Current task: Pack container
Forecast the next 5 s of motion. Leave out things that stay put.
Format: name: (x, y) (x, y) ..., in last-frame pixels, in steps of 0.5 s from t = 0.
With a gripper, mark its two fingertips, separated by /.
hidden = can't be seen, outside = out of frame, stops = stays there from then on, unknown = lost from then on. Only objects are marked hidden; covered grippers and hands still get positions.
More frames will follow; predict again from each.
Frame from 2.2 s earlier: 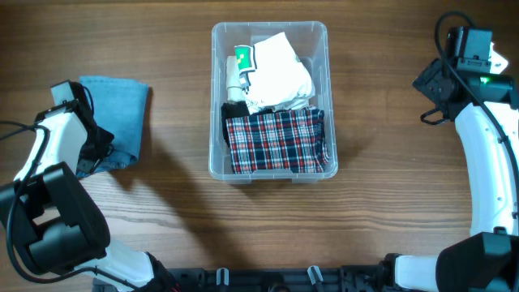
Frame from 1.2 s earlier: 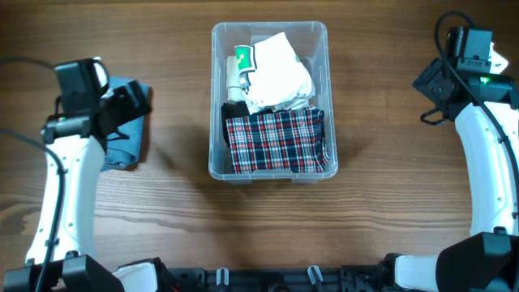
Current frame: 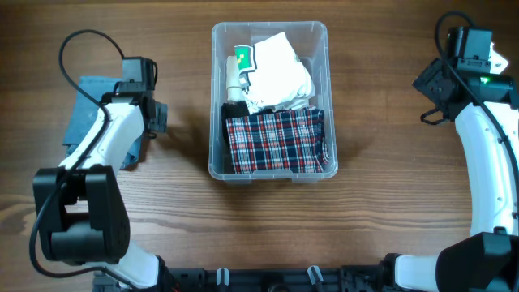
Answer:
folded blue jeans: (109, 123) (109, 123) (102, 121) (97, 118) (102, 92) (112, 49) (200, 44) (237, 55) (245, 62) (241, 62) (247, 65)
robot's left gripper: (111, 113)/(152, 120) (112, 123)/(150, 131) (91, 130)/(130, 135) (112, 128)/(115, 128) (114, 113)/(116, 113) (119, 55)/(123, 55) (201, 55)/(205, 54) (245, 74)/(249, 73) (247, 79)/(251, 78) (244, 79)/(248, 79) (246, 82)/(254, 80)

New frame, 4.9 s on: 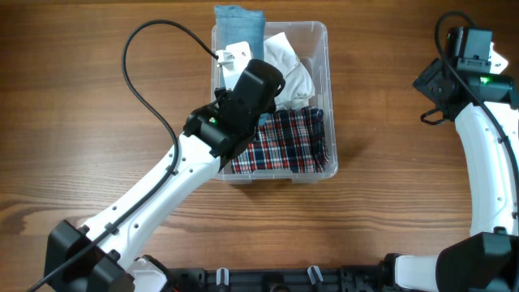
folded blue jeans: (243, 66) (260, 64) (272, 63) (272, 63) (272, 65) (272, 66) (272, 66) (272, 66) (272, 66) (271, 67) (268, 69)
robot's left gripper: (248, 81)/(252, 81) (240, 77)/(263, 72) (258, 46)/(269, 43) (280, 23)/(280, 23) (284, 56)/(284, 56) (282, 65)/(282, 65) (283, 75)/(283, 75) (276, 48)/(276, 48) (238, 29)/(238, 29) (250, 47)/(250, 47) (249, 64)/(249, 64)

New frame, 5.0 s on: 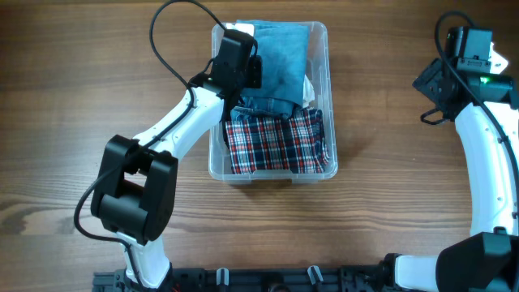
robot's left gripper: (249, 64)/(249, 64) (276, 28)/(276, 28) (264, 21)/(264, 21) (260, 35)/(260, 35) (267, 48)/(267, 48) (291, 40)/(291, 40) (297, 45)/(297, 45) (297, 53)/(297, 53) (292, 32)/(292, 32) (258, 31)/(258, 31) (259, 43)/(259, 43)

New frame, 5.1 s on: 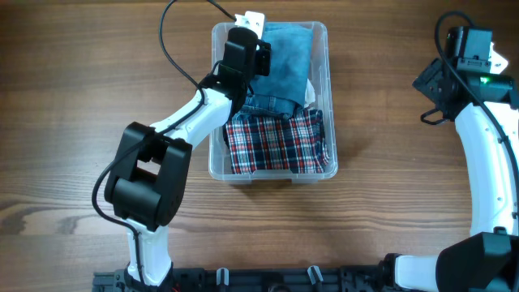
robot's left gripper: (259, 42)/(259, 42) (304, 57)/(305, 57) (304, 68)/(305, 69) (292, 57)/(295, 58) (275, 69)/(279, 70) (274, 63)/(284, 65) (242, 56)/(284, 66) (226, 95)/(267, 106) (223, 101)/(264, 112) (223, 111)/(263, 123) (207, 114)/(249, 124)

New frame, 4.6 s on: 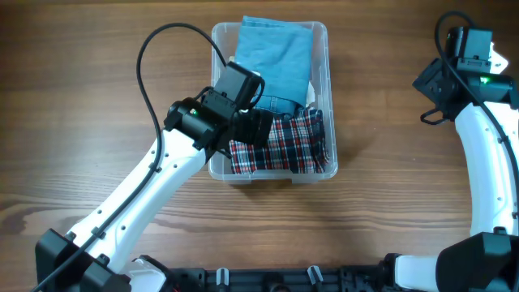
robot's left gripper: (222, 113)/(262, 125) (198, 116)/(240, 124) (165, 136)/(206, 142) (155, 139)/(196, 147) (144, 142)/(187, 151) (146, 145)/(189, 152) (152, 152)/(192, 158) stops
robot's right gripper: (433, 81)/(472, 109) (433, 81)/(472, 109) (433, 81)/(472, 109) (433, 81)/(472, 109) (433, 81)/(472, 109) (433, 81)/(472, 109) (433, 81)/(472, 109) (433, 81)/(472, 109) (433, 81)/(472, 109) (433, 81)/(472, 109) (430, 64)/(466, 93)

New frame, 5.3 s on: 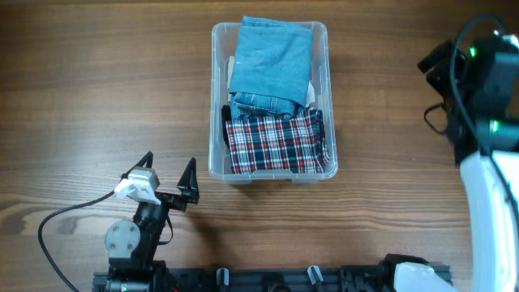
robot's right gripper: (439, 49)/(474, 81) (425, 80)/(457, 106) (424, 109)/(458, 128) (402, 130)/(436, 141) (391, 139)/(423, 147) (384, 140)/(419, 145) (387, 139)/(426, 141) (377, 143)/(418, 147) (373, 146)/(416, 148) stops

